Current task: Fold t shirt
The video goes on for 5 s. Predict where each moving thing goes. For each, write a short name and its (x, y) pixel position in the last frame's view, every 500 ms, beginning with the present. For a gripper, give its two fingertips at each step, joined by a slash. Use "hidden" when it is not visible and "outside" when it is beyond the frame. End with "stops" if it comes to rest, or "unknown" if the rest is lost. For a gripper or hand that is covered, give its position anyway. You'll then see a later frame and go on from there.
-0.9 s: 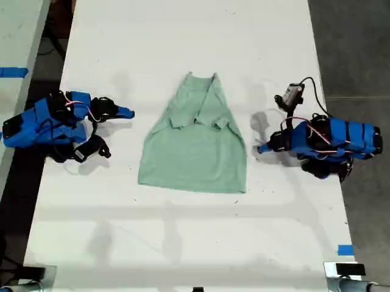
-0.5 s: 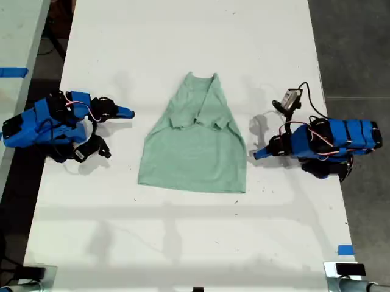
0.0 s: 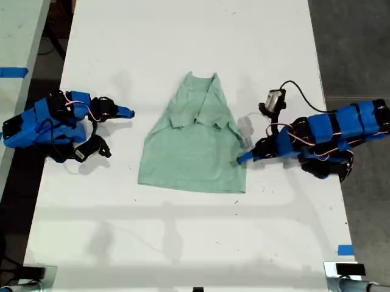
robot's right gripper: (253, 159)/(243, 159) (252, 164)/(239, 161) (245, 165)/(244, 165) (245, 155)/(245, 155) (215, 157)/(213, 157) (228, 155)/(214, 157) (267, 157)/(265, 157) (263, 152)/(262, 152) stops

